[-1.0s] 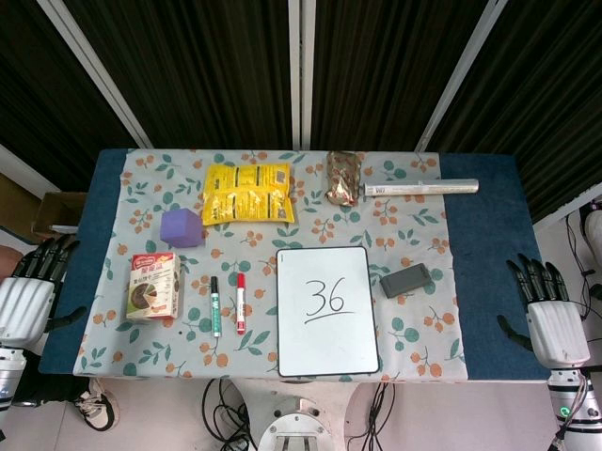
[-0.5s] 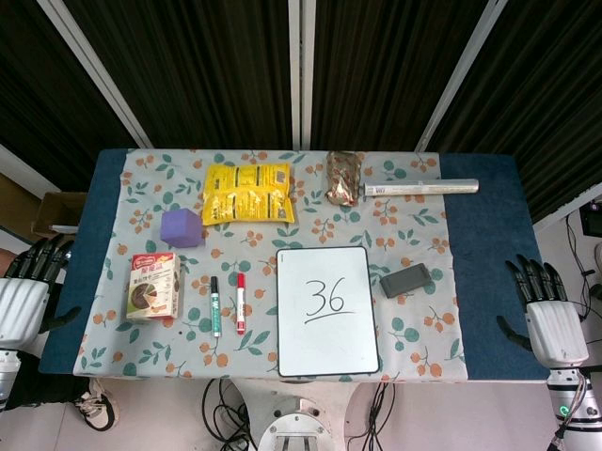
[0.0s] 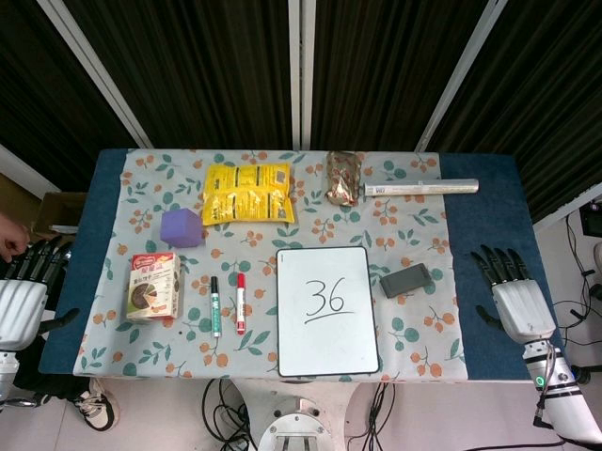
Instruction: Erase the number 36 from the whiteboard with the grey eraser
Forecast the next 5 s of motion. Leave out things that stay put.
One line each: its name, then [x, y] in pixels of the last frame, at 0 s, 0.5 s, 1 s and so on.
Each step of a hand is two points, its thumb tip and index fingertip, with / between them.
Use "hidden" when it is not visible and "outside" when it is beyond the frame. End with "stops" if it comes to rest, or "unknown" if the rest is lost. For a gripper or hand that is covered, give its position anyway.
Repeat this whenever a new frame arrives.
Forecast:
grey eraser: [405, 280] [405, 280] [405, 280] [405, 280] [405, 280] [405, 280] [404, 278] [398, 278] [370, 298] [348, 316] [338, 310]
left robot hand: [79, 310]/[71, 242] [84, 310]/[77, 242] [79, 311]/[73, 243] [80, 311]/[73, 243] [80, 311]/[73, 244] [79, 311]/[73, 244] [79, 311]/[73, 243] [79, 311]/[73, 243] [77, 311]/[70, 244] [73, 312]/[65, 245] [68, 312]/[59, 245]
right robot hand: [477, 306]/[471, 252] [427, 296]/[408, 250] [409, 289]/[391, 256] [404, 290]/[389, 264] [404, 290]/[390, 267] [403, 290]/[391, 267] [402, 289]/[391, 266] [396, 289]/[386, 266] [371, 308]/[357, 287] [350, 326]/[332, 306] [340, 321]/[322, 301]
human hand: [9, 261]/[24, 252] [17, 260]/[27, 251] outside [13, 254]/[21, 244] [7, 215]/[14, 208] [23, 254]/[32, 245] outside [25, 247]/[36, 240] [15, 245]/[26, 238] outside outside

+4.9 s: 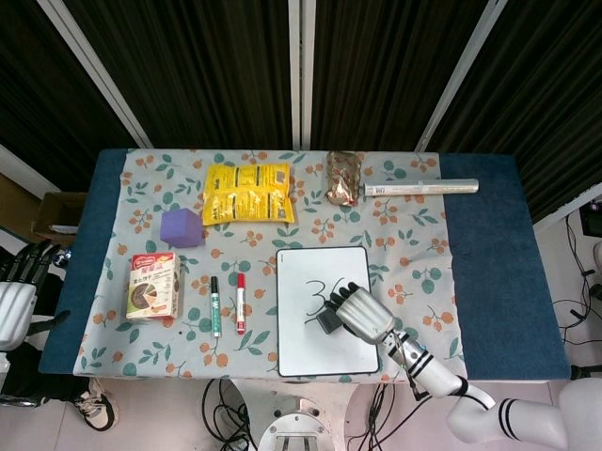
grey eraser: [341, 314] [326, 296] [307, 278] [307, 288] [321, 314] [336, 325] [345, 299] [334, 280] [329, 278] [344, 300] [364, 309]
left robot hand: [70, 312]/[60, 245] [62, 312]/[52, 244] [59, 311]/[49, 242] [63, 311]/[53, 243] [69, 311]/[61, 244] [73, 311]/[65, 244] [72, 312]/[64, 245] [70, 311]/[62, 245] [72, 311]/[65, 243] [79, 311]/[74, 243] [82, 311]/[75, 244]
right robot hand: [343, 324]/[325, 304] [328, 306]/[310, 287] [308, 288]/[290, 268] [309, 298]/[290, 278] [323, 324]/[303, 305] [338, 334]/[317, 315] [347, 309]/[329, 288] [335, 290]/[318, 268] [330, 289]/[312, 266] [346, 311]/[326, 289] [367, 319]/[348, 297]
human hand: outside outside outside outside [23, 226]/[33, 219] outside [21, 261]/[31, 252] [23, 248]/[34, 239] [24, 239]/[36, 231] [21, 268]/[32, 256] [24, 227]/[36, 217]

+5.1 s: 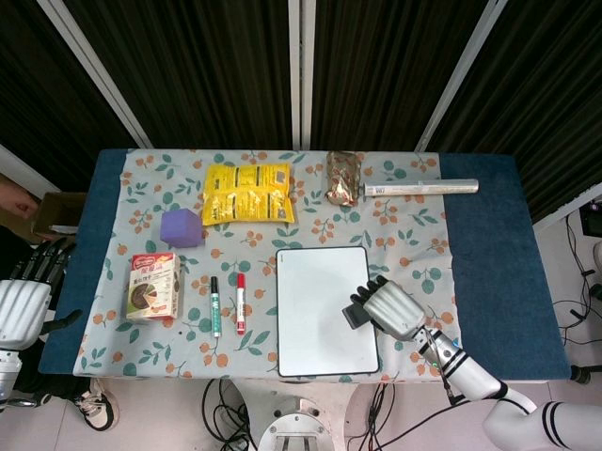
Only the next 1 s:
grey eraser: [368, 309] [429, 283] [435, 293]
right robot hand: [371, 319]/[352, 298] [429, 294]/[416, 271] [434, 303]/[422, 279]
human hand: [25, 217]/[37, 208] outside [22, 266]/[36, 256]

